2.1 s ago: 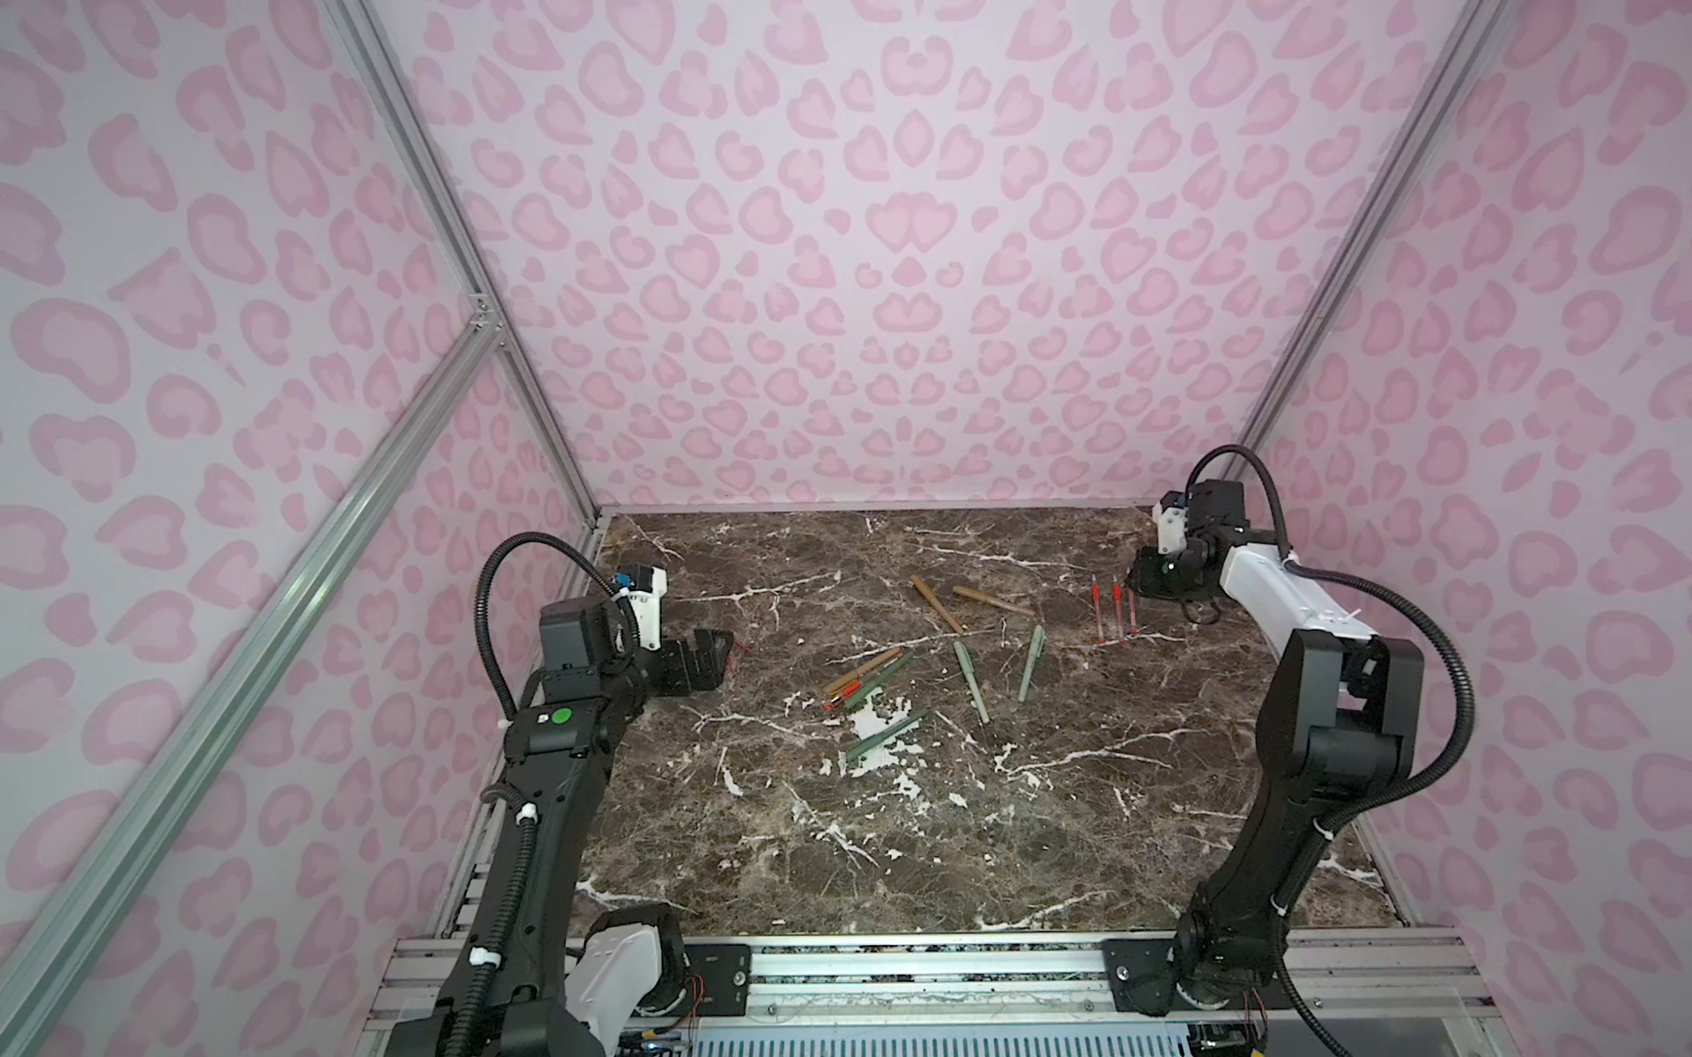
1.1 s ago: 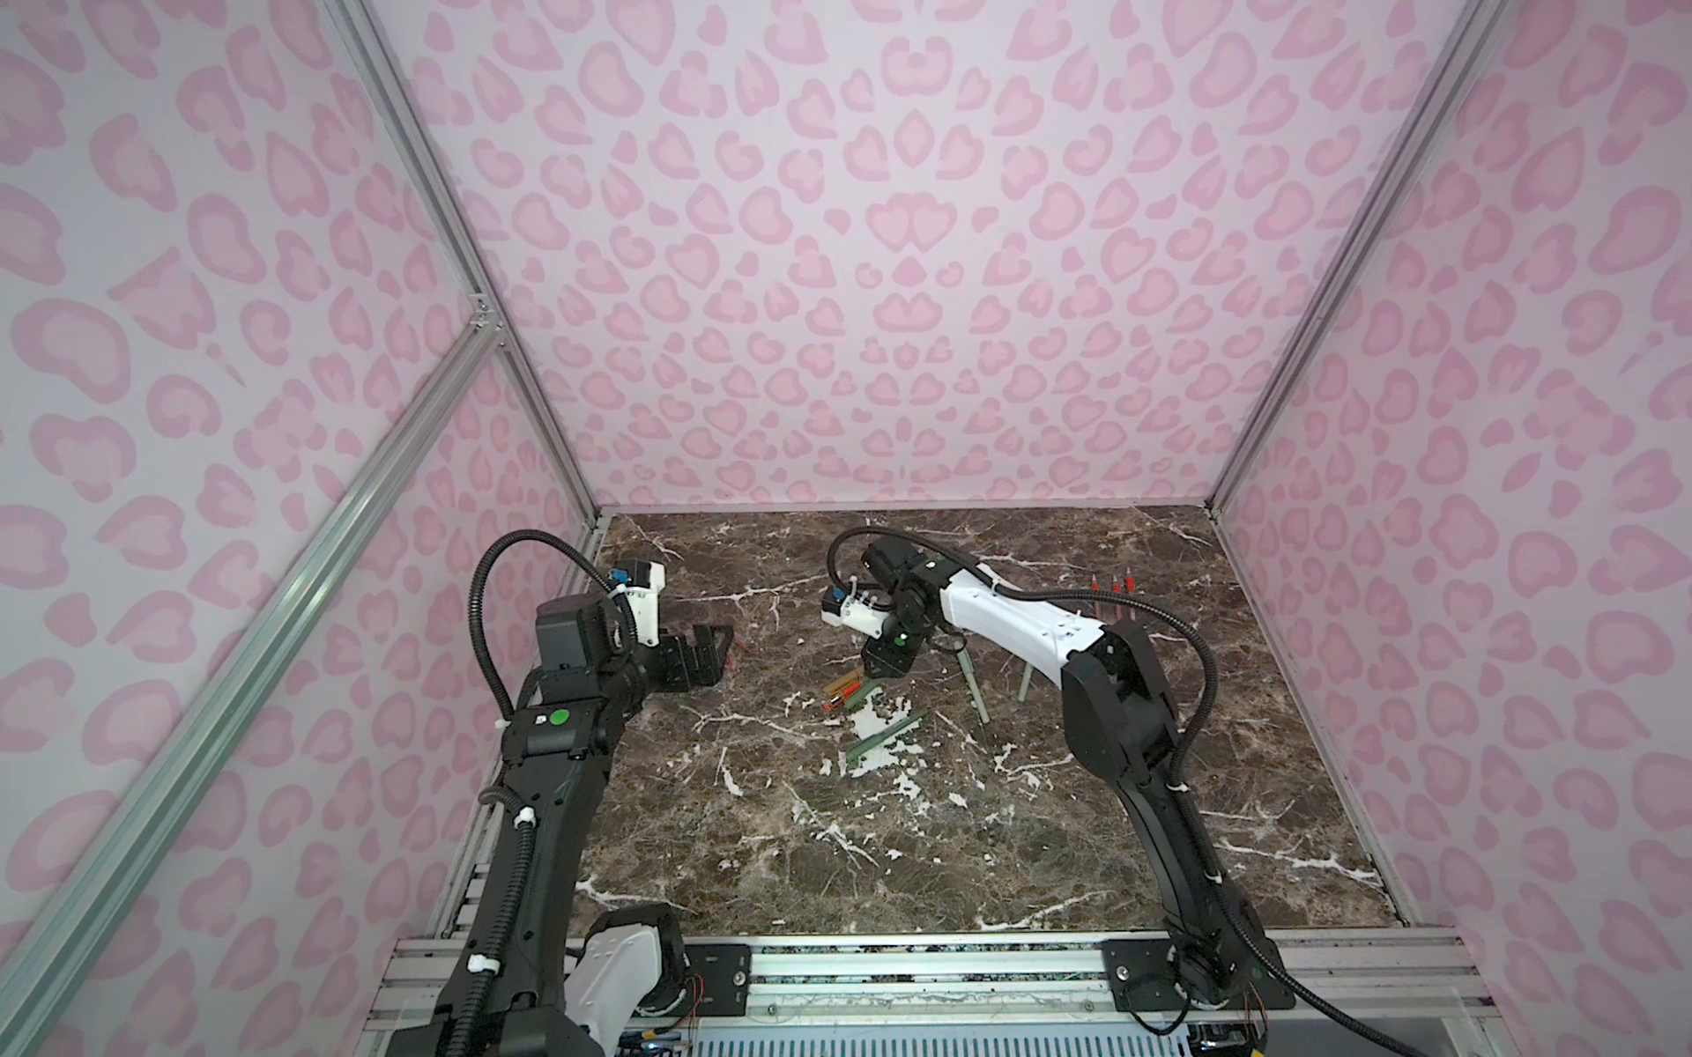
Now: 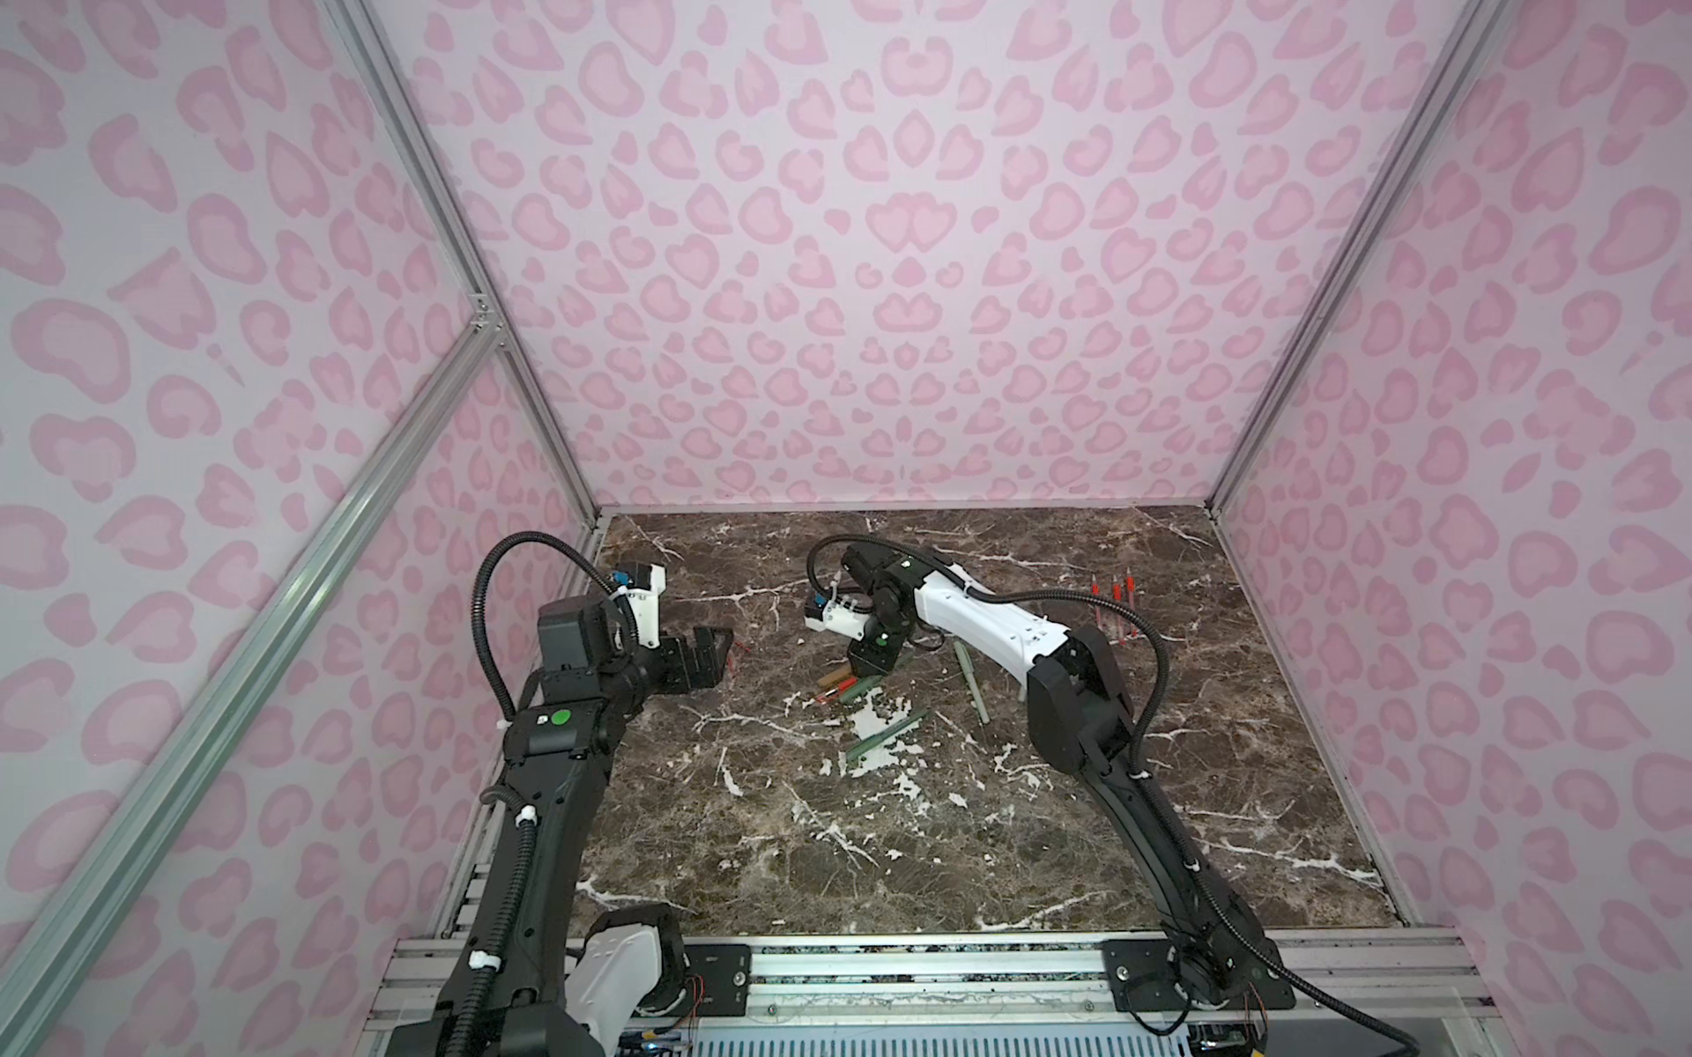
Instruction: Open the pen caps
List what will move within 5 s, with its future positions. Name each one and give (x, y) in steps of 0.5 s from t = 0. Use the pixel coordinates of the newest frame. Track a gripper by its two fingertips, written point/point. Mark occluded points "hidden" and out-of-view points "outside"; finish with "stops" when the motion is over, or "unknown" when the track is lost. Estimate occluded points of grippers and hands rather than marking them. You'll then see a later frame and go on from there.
red pen: (862, 679) (859, 679) (849, 667) (851, 642) (811, 664) (793, 671) (788, 671) (823, 704) (873, 733) (942, 712) (1010, 691)
translucent red pen cap: (836, 698) (830, 695) (818, 658) (824, 621) (791, 636) (772, 640) (767, 639) (747, 617) (725, 599) (716, 623) (708, 647)
robot's left gripper: (668, 634)/(729, 632) (668, 634)/(729, 632) (669, 634)/(730, 632) (704, 629)/(754, 629) (750, 631)/(778, 626) (774, 621)/(777, 620) (773, 622)/(775, 621) (769, 625)/(772, 625) (721, 586)/(724, 585) (679, 629)/(683, 629) (684, 653)/(688, 652)
robot's right gripper: (856, 675)/(861, 664) (858, 685)/(863, 674) (864, 681)/(865, 677) (867, 650)/(869, 647) (809, 674)/(812, 672) (788, 677)/(790, 675) (773, 684)/(783, 677) (785, 695)/(788, 692) (857, 722)/(860, 720) (971, 679)/(975, 678) (1048, 680)/(1052, 680)

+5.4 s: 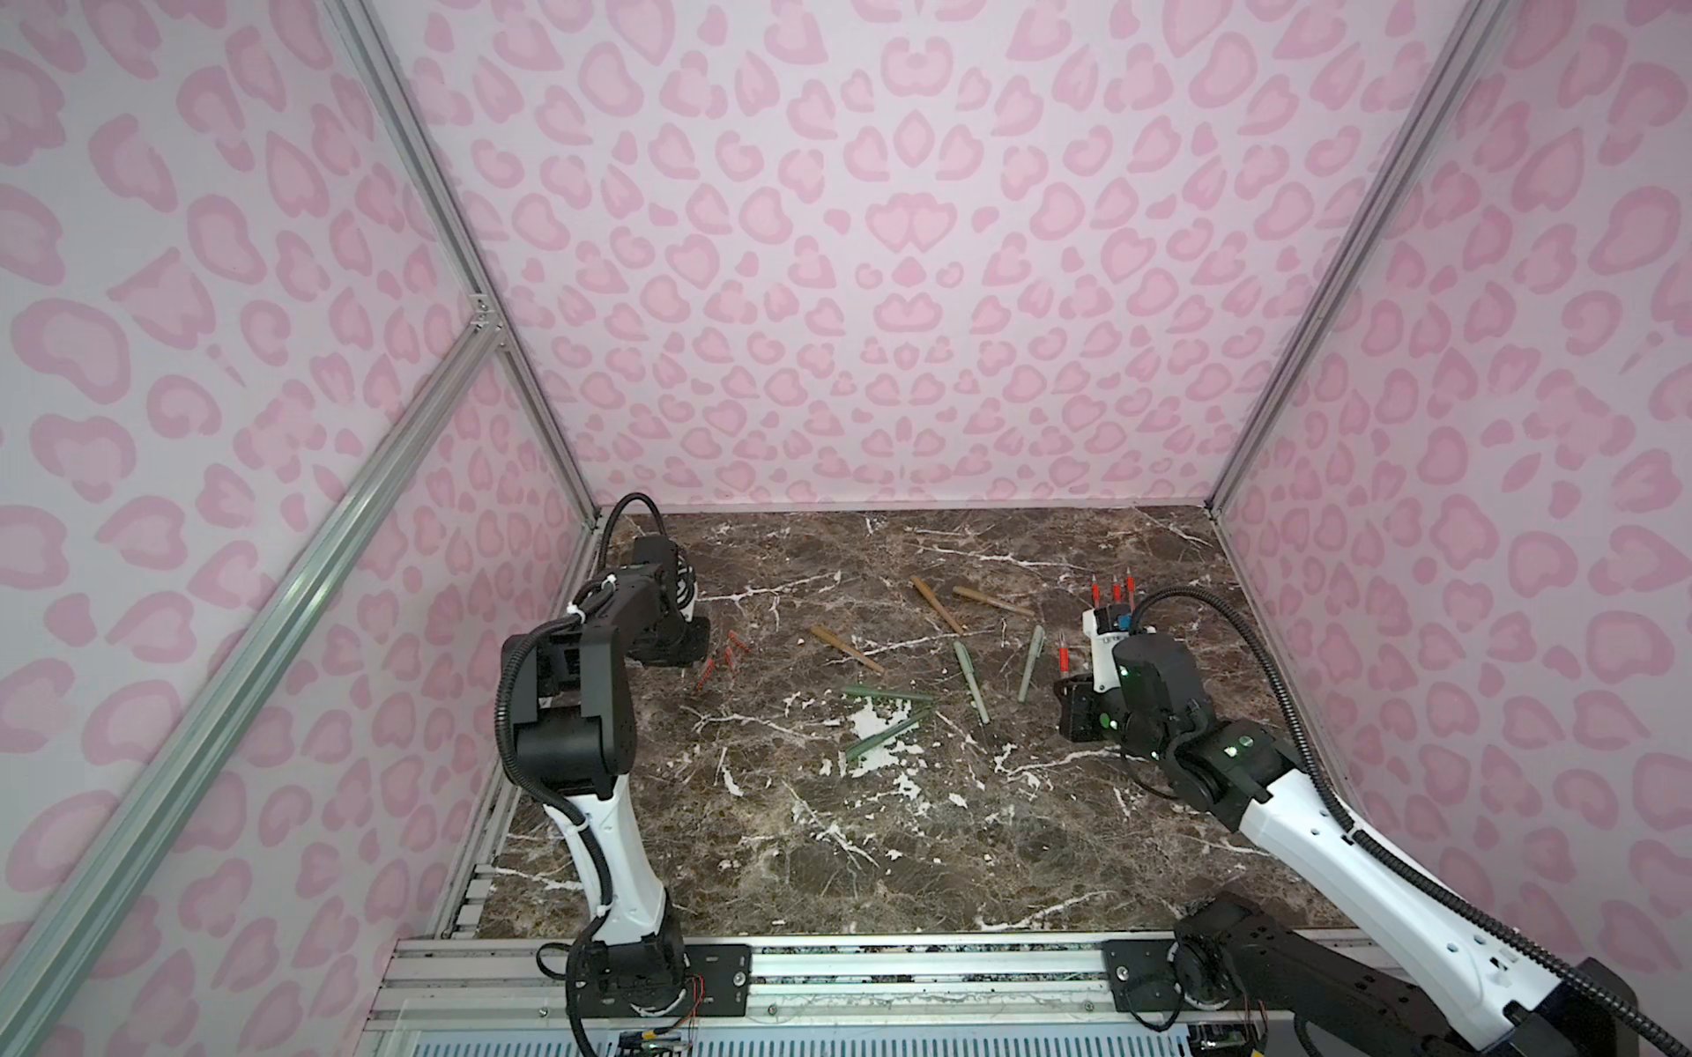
red pen: (1065, 674) (1084, 645) (1096, 611) (1091, 578) (1075, 598) stops
light green pen: (1028, 663) (1028, 663) (1028, 663) (1028, 663) (1028, 663) (1028, 663) (1028, 663) (1030, 666) (1038, 678) (996, 682) (899, 676)
robot's left gripper: (682, 658)/(689, 658) (674, 648)/(691, 648) (672, 637)/(727, 637) (681, 645)/(744, 652) (682, 636)/(744, 643) (680, 636)/(742, 641) (681, 638)/(742, 643) (684, 639)/(744, 643) (684, 637)/(744, 641) (694, 636)/(752, 639) (733, 640)/(775, 640)
robot's right gripper: (1059, 685)/(1063, 685) (1074, 683)/(1077, 683) (1100, 622)/(1103, 622) (1089, 581)/(1093, 581) (1076, 605)/(1079, 605) (1072, 609)/(1084, 610) (1062, 621)/(1082, 623) (1024, 661)/(1046, 664) (1031, 667)/(1038, 668) (1031, 679)/(1035, 680) (925, 665)/(929, 665)

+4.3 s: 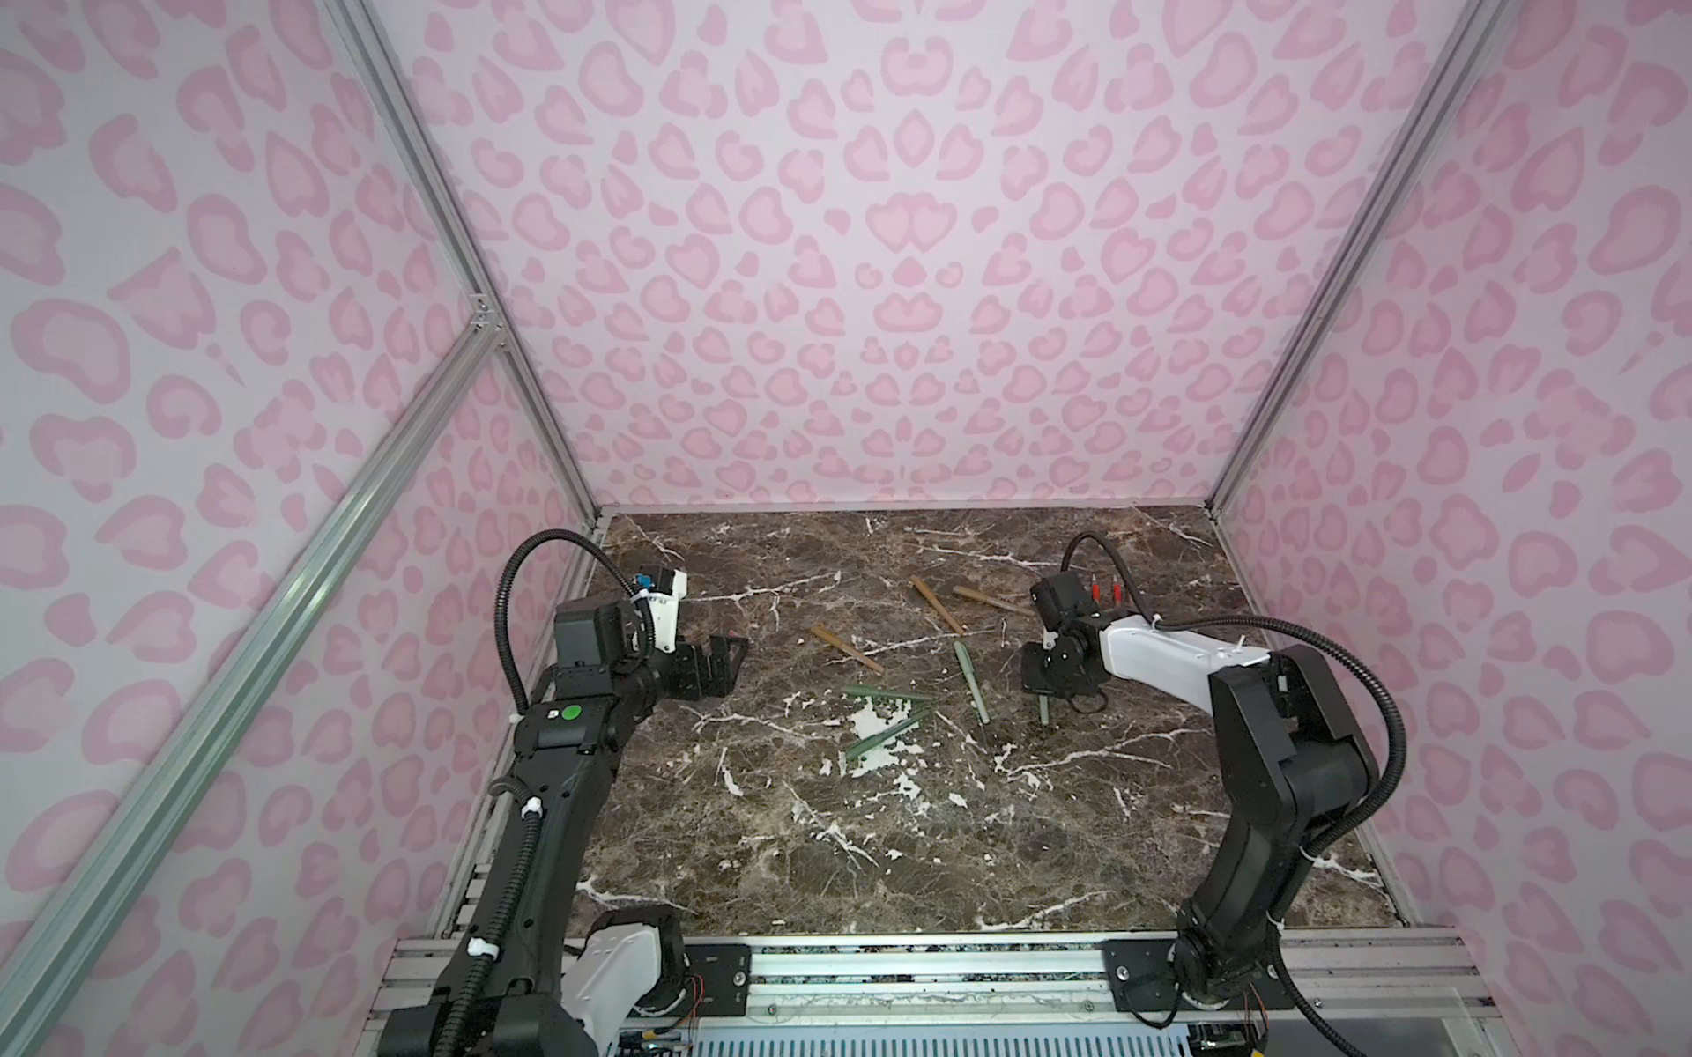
light green pen: (1042, 684) (945, 679) (848, 673) (808, 680) (790, 692) (823, 737) (929, 717) (1049, 687) (1111, 696) (1138, 695) (1151, 691)
light green pen cap: hidden hidden (812, 639) (799, 649) (782, 661) (758, 635) (765, 645) (779, 672) (778, 687) stops
robot's left gripper: (686, 639)/(745, 642) (714, 637)/(765, 639) (756, 644)/(790, 642) (781, 639)/(793, 638) (782, 641)/(786, 640) (752, 609)/(755, 607) (757, 636)/(761, 635) (783, 658)/(787, 657) (782, 678)/(787, 677) (773, 670)/(789, 667) (746, 651)/(786, 649)
robot's right gripper: (1039, 684)/(1043, 684) (983, 668)/(987, 669) (850, 671)/(853, 670) (790, 686)/(793, 684) (784, 692)/(788, 690) (818, 745)/(821, 743) (914, 692)/(918, 691) (1051, 682)/(1055, 682) (1113, 692)/(1117, 693) (1137, 692)/(1142, 693) (1152, 688)/(1157, 689)

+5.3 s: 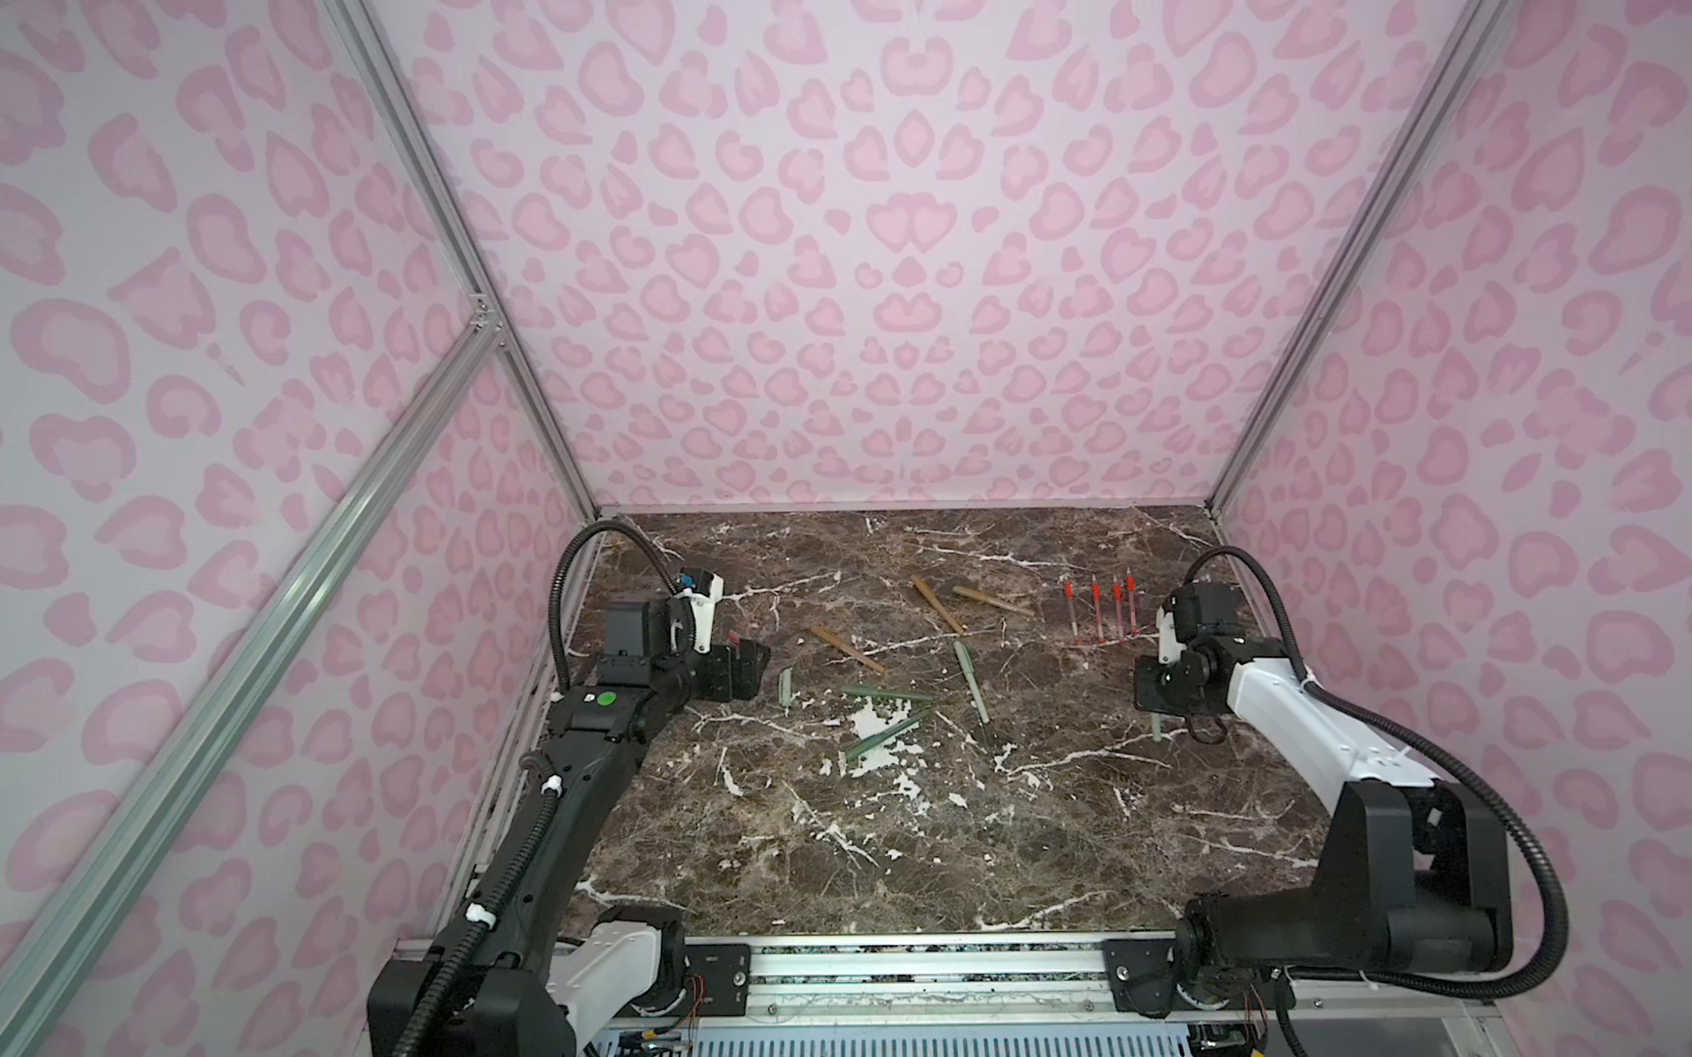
light green pen: (970, 682) (970, 682) (970, 682) (970, 682) (970, 682) (970, 682) (970, 682) (968, 684) (899, 666) (839, 663) (815, 675)
light green pen cap: (962, 655) (962, 655) (962, 655) (962, 655) (962, 655) (962, 655) (962, 655) (956, 658) (888, 637) (829, 633) (806, 644)
robot's left gripper: (713, 645)/(768, 649) (687, 639)/(750, 640) (681, 633)/(744, 634) (677, 633)/(741, 633) (676, 632)/(739, 631) (677, 631)/(739, 631) (677, 631)/(739, 631) (682, 632)/(743, 632) (721, 634)/(769, 633) (776, 645)/(804, 641) (789, 636)/(791, 636)
robot's right gripper: (1151, 695)/(1156, 695) (1140, 708)/(1145, 709) (1136, 708)/(1146, 709) (1136, 693)/(1159, 694) (1075, 680)/(1098, 680) (981, 685)/(1002, 682) (967, 694)/(980, 692) (971, 701)/(976, 700) (901, 683)/(906, 682) (807, 683)/(811, 682) (789, 693)/(793, 691)

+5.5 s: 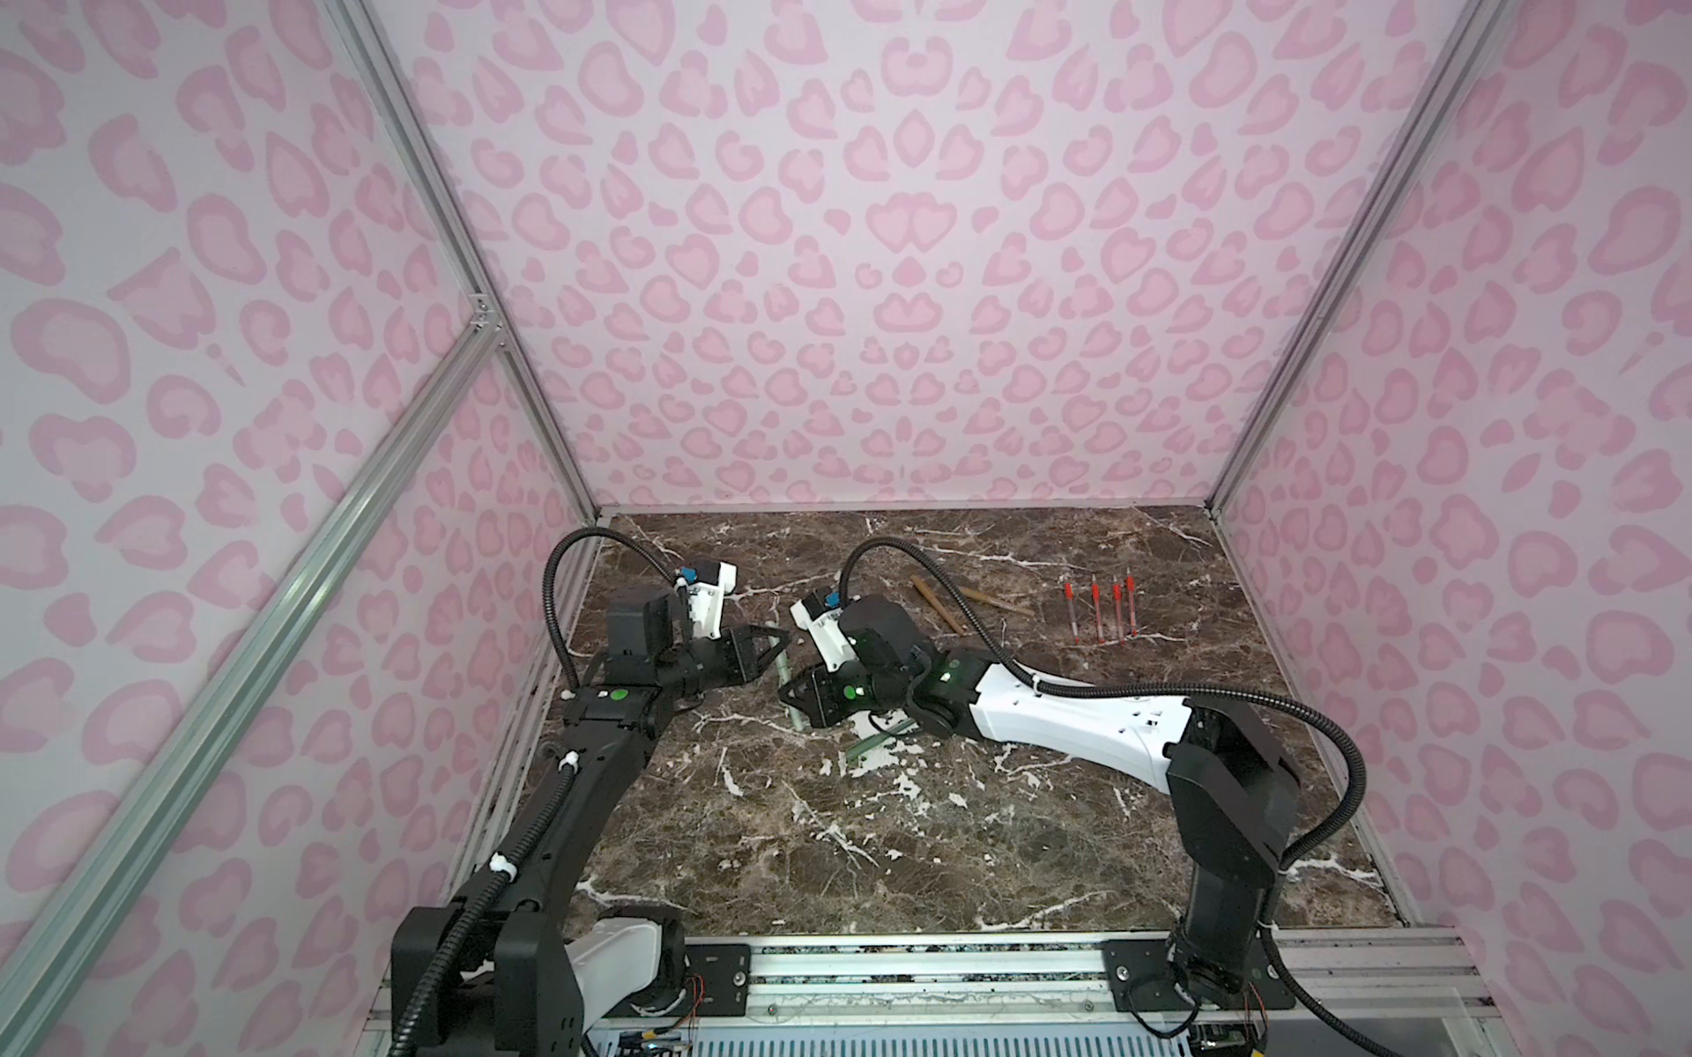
light green pen: (791, 687) (788, 691) (798, 711) (866, 712) (951, 712) (1035, 713) (1083, 713) (1097, 711) (1104, 709) (1113, 711) (1122, 713)
light green pen cap: (783, 655) (776, 660) (783, 669) (778, 673) (771, 678) stops
robot's left gripper: (785, 635)/(789, 635) (776, 638)/(780, 637) (780, 646)/(783, 644) (741, 605)/(745, 603) (745, 656)/(750, 655) (765, 673)/(770, 672) (772, 684)/(777, 683) (765, 676)/(779, 674) (747, 655)/(779, 653) (712, 647)/(769, 652) (687, 637)/(750, 639)
robot's right gripper: (784, 691)/(789, 689) (781, 699)/(785, 697) (798, 706)/(801, 704) (854, 747)/(858, 745) (949, 702)/(954, 702) (1036, 712)/(1041, 712) (1077, 718)/(1082, 719) (1089, 719)/(1094, 720) (1101, 718)/(1106, 719) (1117, 727)/(1122, 728) (1127, 722)/(1133, 723)

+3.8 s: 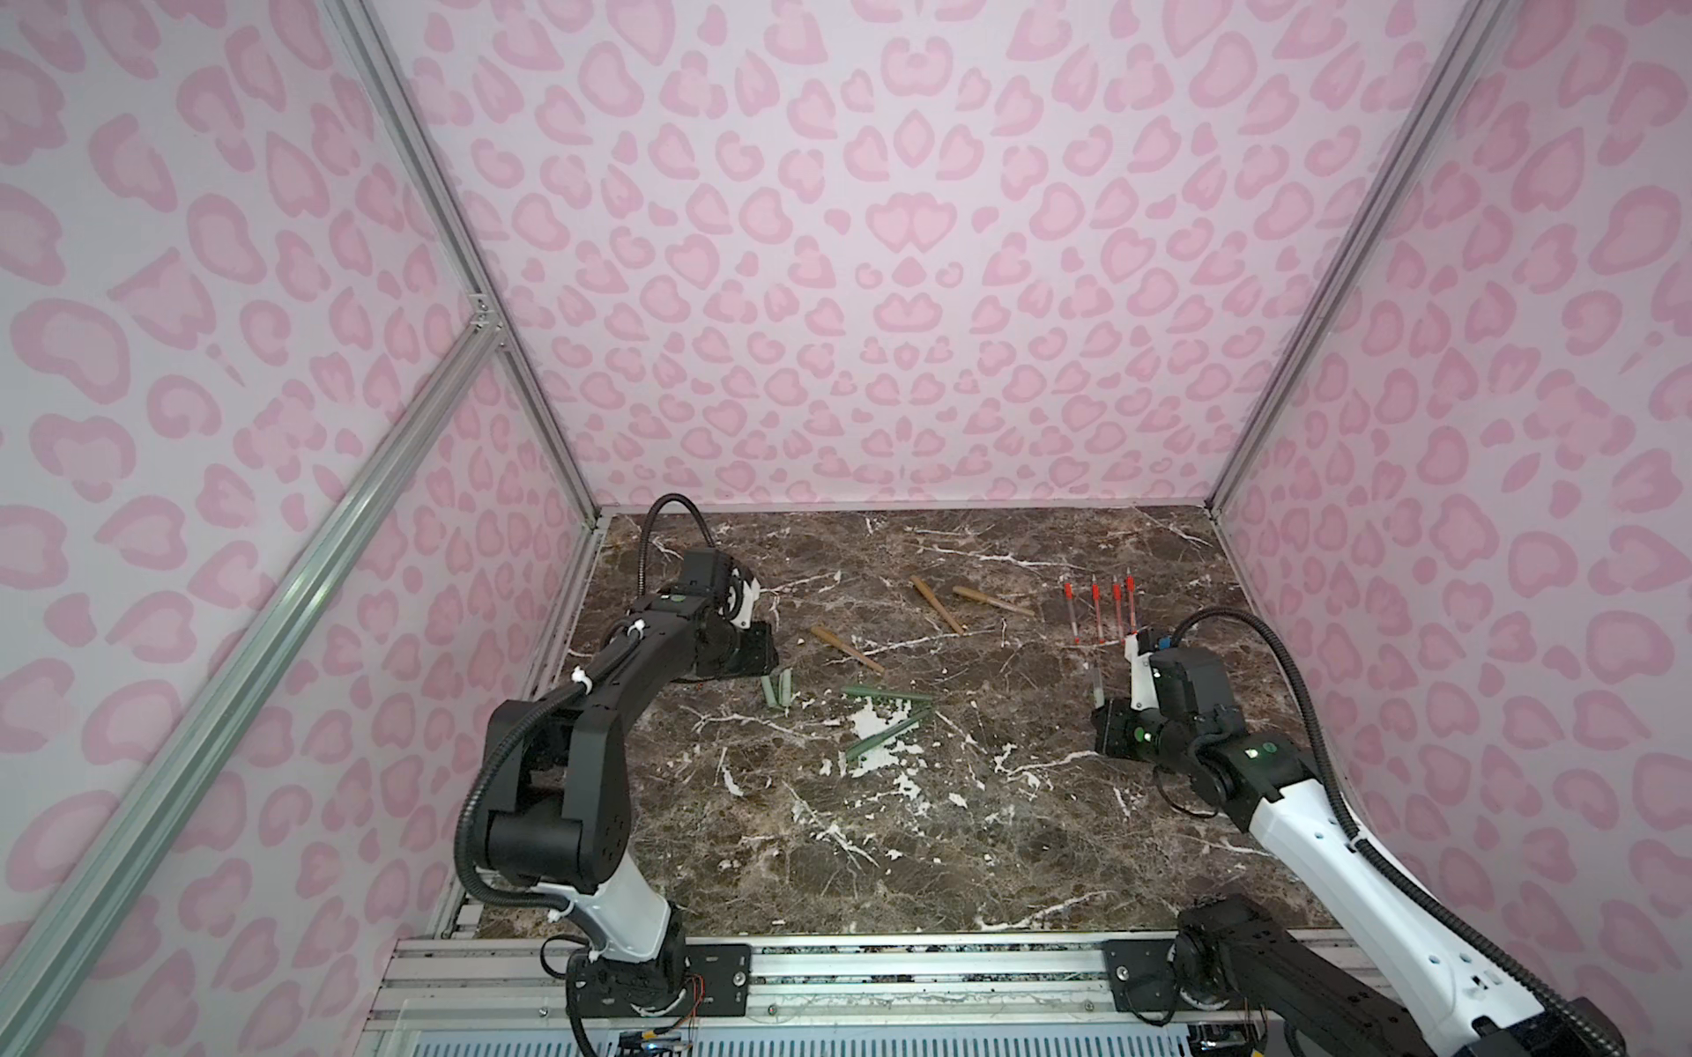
dark green pen: (888, 695) (888, 695) (888, 695) (888, 695) (888, 695) (888, 695) (888, 695) (888, 695) (888, 695) (881, 691) (853, 676)
robot's left gripper: (759, 660)/(779, 657) (730, 652)/(778, 656) (694, 639)/(755, 642) (682, 635)/(745, 636) (680, 634)/(742, 634) (678, 634)/(740, 633) (676, 632)/(739, 632) (674, 631)/(737, 630) (674, 631)/(736, 630) (672, 632)/(735, 630) (695, 634)/(753, 634)
robot's right gripper: (1095, 716)/(1100, 717) (1114, 722)/(1119, 723) (1126, 725)/(1131, 725) (1124, 718)/(1129, 719) (1118, 714)/(1134, 716) (1075, 670)/(1101, 670) (951, 663)/(977, 653) (895, 692)/(916, 676) (884, 702)/(898, 688) (886, 703)/(889, 699) (879, 685)/(882, 682)

